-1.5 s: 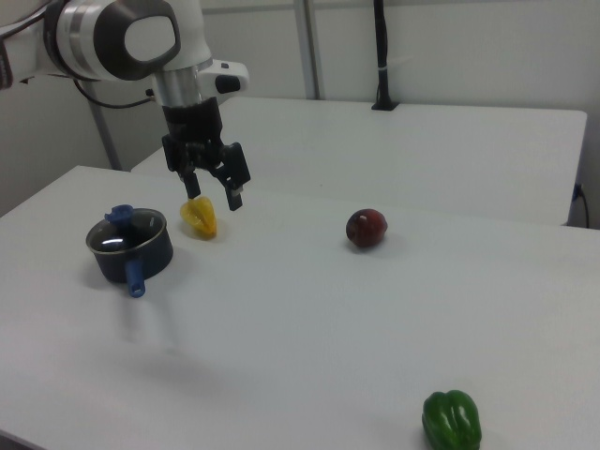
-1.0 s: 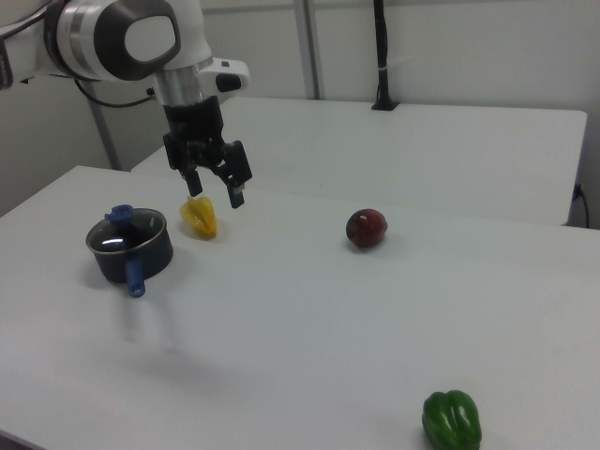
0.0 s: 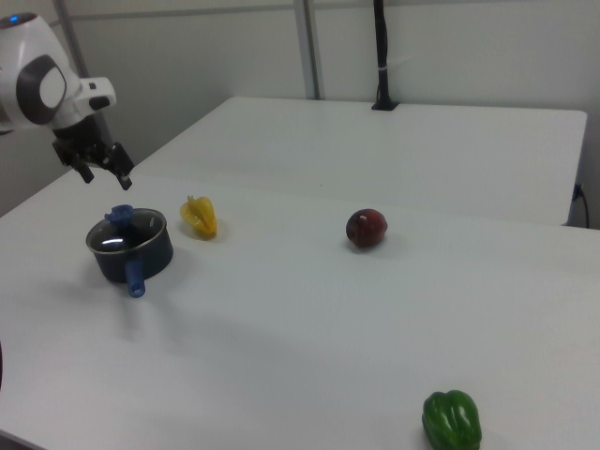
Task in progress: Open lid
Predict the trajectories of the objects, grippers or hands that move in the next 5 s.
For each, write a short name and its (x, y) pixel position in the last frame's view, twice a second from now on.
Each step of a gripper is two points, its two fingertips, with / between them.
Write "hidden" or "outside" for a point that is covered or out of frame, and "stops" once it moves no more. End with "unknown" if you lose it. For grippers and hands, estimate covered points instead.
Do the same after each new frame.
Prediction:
glass lid with blue knob: (126, 229) (126, 229) (126, 229) (127, 229) (127, 229) (127, 229) (127, 229) (126, 229) (126, 229) (126, 223) (154, 204)
gripper: (128, 187)/(94, 181) (133, 210)/(99, 207) (136, 217)/(105, 213) (137, 218)/(109, 213) (139, 219)/(108, 214) (142, 220)/(111, 216) (134, 215)/(105, 211) (134, 216)/(105, 212) (132, 217)/(111, 214) (131, 212)/(111, 209) (165, 187)/(146, 182)

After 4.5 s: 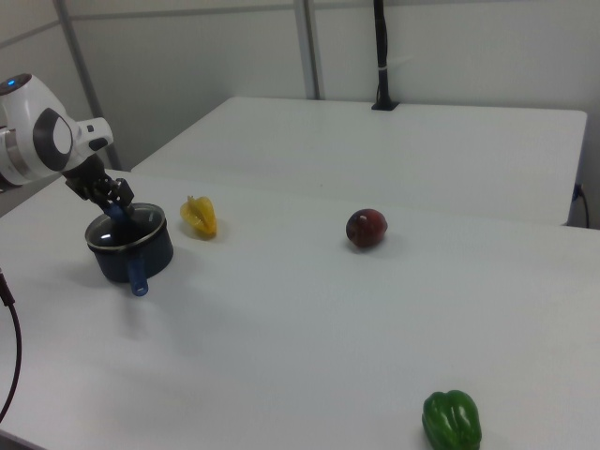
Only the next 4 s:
glass lid with blue knob: (125, 224) (151, 202) (209, 240) (267, 278) (295, 295) stops
gripper: (131, 213)/(111, 210) (159, 187)/(140, 183) (257, 237)/(240, 227) (296, 280)/(279, 268) (305, 287)/(286, 274) (313, 268)/(285, 251) (291, 223)/(263, 211) (224, 215)/(191, 209) (204, 220)/(169, 209)

